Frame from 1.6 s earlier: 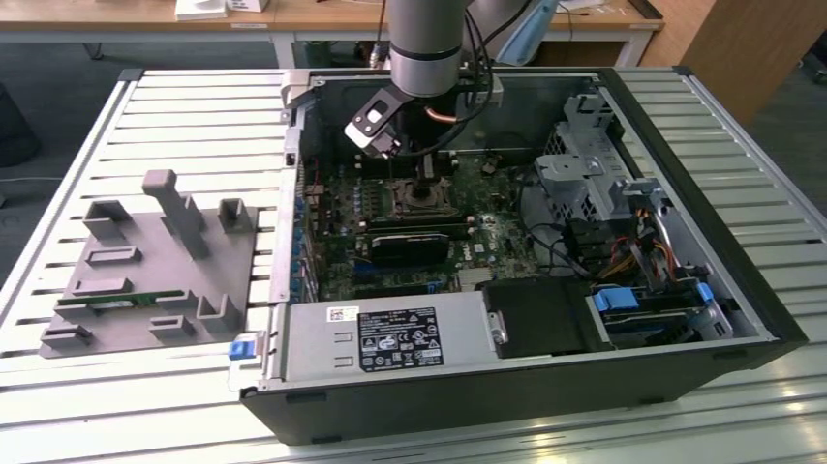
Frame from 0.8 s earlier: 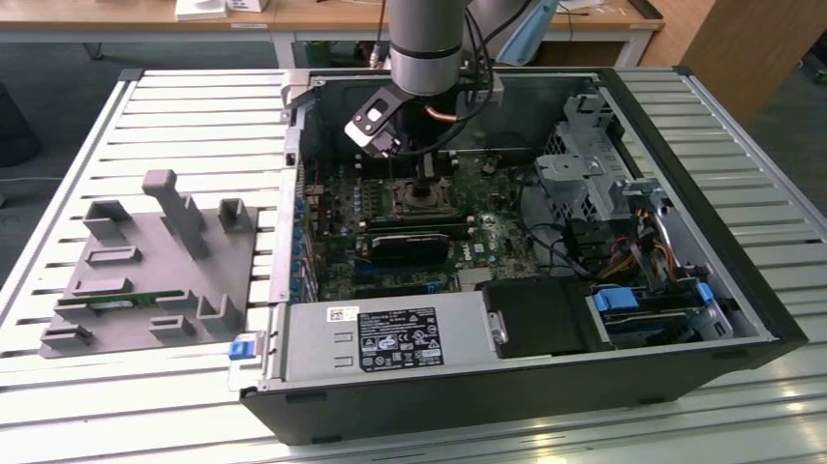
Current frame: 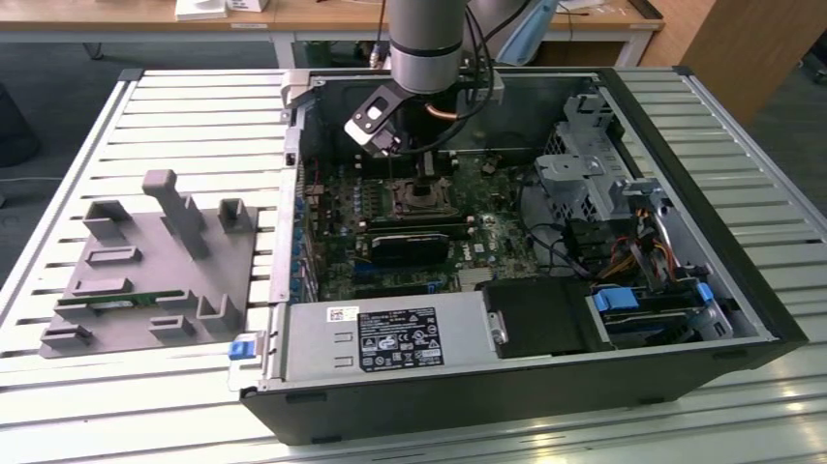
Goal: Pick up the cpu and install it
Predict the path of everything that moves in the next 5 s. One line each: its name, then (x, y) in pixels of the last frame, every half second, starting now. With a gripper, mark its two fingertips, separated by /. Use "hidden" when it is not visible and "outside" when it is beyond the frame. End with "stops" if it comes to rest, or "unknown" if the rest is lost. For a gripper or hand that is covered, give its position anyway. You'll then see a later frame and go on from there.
gripper: (421, 199)/(421, 198) (421, 198)/(421, 198) (421, 198)/(421, 197) (421, 197)/(421, 196) (421, 195)/(421, 195) (422, 192)/(422, 192) (422, 185)/(422, 185) (423, 178)/(423, 177) (424, 170)/(424, 170) stops

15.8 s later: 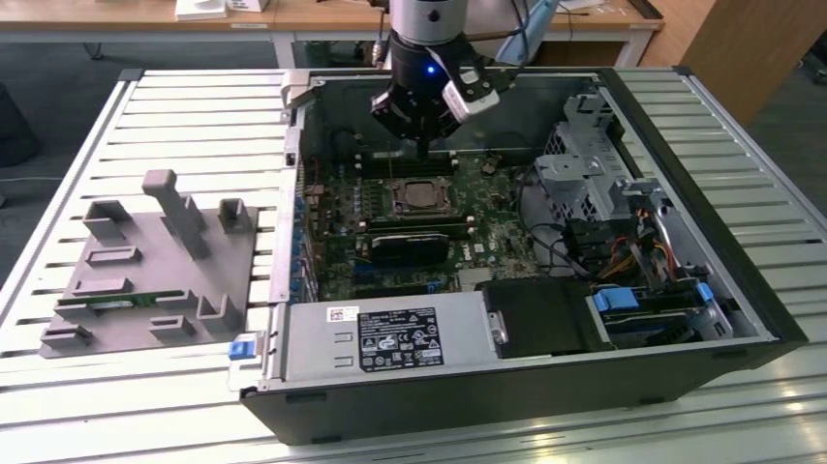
gripper: (421, 163)/(421, 163) (421, 163)/(421, 163) (419, 163)/(418, 163) (417, 163)/(417, 163) (417, 163)/(416, 163) (415, 163)/(415, 163) (415, 163)/(414, 163) (413, 163)/(413, 163) (411, 163)/(411, 163) (407, 164)/(407, 164) (400, 164)/(400, 164)

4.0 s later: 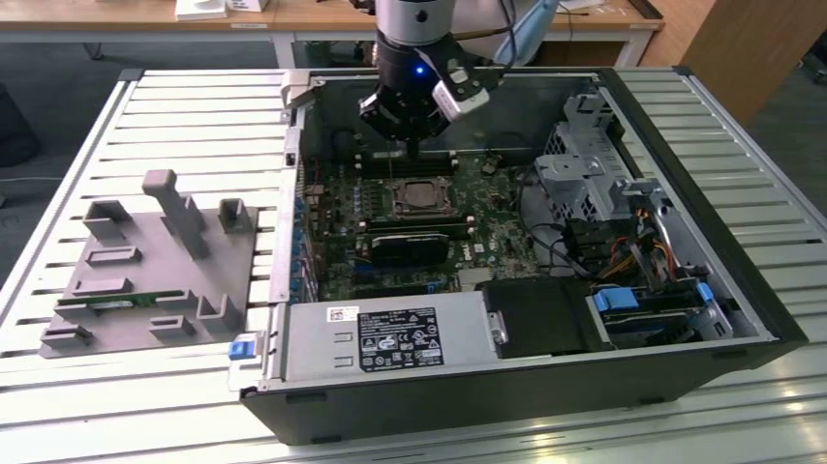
metal CPU socket lever: (390, 160) (390, 160) (390, 160) (390, 160) (390, 160) (390, 160) (390, 160) (390, 160) (398, 163) (405, 166) (412, 170)
gripper: (411, 163)/(411, 163) (407, 164)/(407, 164) (400, 164)/(400, 164) (395, 164)/(395, 164) (390, 164)/(390, 164) (386, 163)/(386, 163) (383, 162)/(383, 162) (382, 157)/(382, 157) (391, 157)/(391, 157) (405, 157)/(404, 157) (405, 155)/(405, 155)

